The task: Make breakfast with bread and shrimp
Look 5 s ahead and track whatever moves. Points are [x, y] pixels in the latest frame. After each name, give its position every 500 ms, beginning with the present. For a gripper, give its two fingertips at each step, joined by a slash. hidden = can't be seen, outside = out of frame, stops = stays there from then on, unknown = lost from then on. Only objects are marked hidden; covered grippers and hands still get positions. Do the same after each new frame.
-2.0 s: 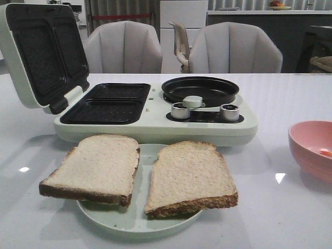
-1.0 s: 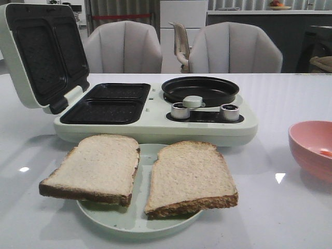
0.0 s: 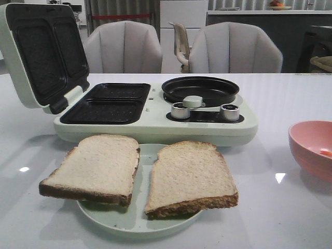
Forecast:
pale bread slice with dark crust: [92, 169] [92, 169] [92, 169] [92, 169] [92, 169] [92, 169] [94, 165] [91, 133] [98, 59] [116, 57] [118, 67]
robot's left gripper: outside outside outside outside [29, 124]/[21, 181] [75, 149]/[67, 195] [69, 164]/[64, 186] [46, 119]/[47, 135] [32, 26]/[35, 43] [80, 31]/[82, 43] [98, 41]/[100, 50]

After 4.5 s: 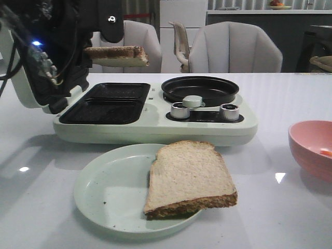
pale bread slice with dark crust: [116, 56] [118, 66] [119, 75] [120, 82] stops
wheat bread slice with brown crust: [190, 179] [190, 179] [190, 179] [190, 179] [190, 179] [190, 179] [190, 179] [190, 179] [190, 179] [189, 179] [191, 161]
robot's left gripper: [77, 30]/[79, 42] [98, 40]/[100, 50] [96, 49]/[99, 62] [97, 46]/[102, 71] [71, 16]/[80, 47] outside/[13, 5] outside stops
robot's right gripper: outside outside outside outside outside outside outside outside [241, 151]/[269, 169] [205, 172]/[230, 187] [203, 169]/[216, 177]

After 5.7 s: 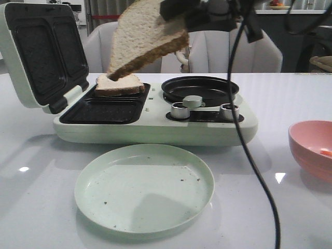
wheat bread slice with brown crust: [146, 37] [92, 58] [103, 91] [107, 99] [108, 103] stops
robot's right gripper: [165, 18]/[176, 32] [104, 47]/[113, 57] [114, 70]/[128, 88] [145, 50]/[166, 65] [247, 4]/[279, 10] outside outside stops

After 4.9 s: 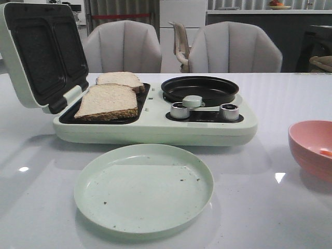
mint green sandwich maker lid: [45, 57] [47, 56] [71, 58] [105, 92] stops
pink bowl: [324, 151] [324, 151] [324, 151] [324, 151] [324, 151] [324, 151] [324, 151] [324, 151] [324, 151] [311, 112] [295, 65]
shrimp with orange tail: [327, 154] [327, 154] [327, 154] [327, 154] [327, 154] [327, 154] [327, 154] [327, 154] [327, 154] [313, 118] [295, 76]
robot's left gripper: outside outside [29, 24]/[34, 20] [47, 13]/[52, 11] outside outside stops

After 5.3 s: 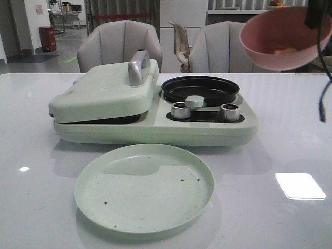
pink bowl: [286, 38] [246, 21] [212, 5] [216, 8] [254, 50] [293, 92] [325, 130] [323, 146] [321, 151] stops
shrimp with orange tail: [285, 51] [246, 39] [209, 38] [187, 88] [184, 90] [182, 92] stops
shrimp with orange tail: hidden hidden [220, 23] [204, 12] [209, 40] [214, 68] [218, 92] stops
robot's right gripper: [322, 24]/outside outside outside outside outside [320, 29]/outside outside outside outside outside outside

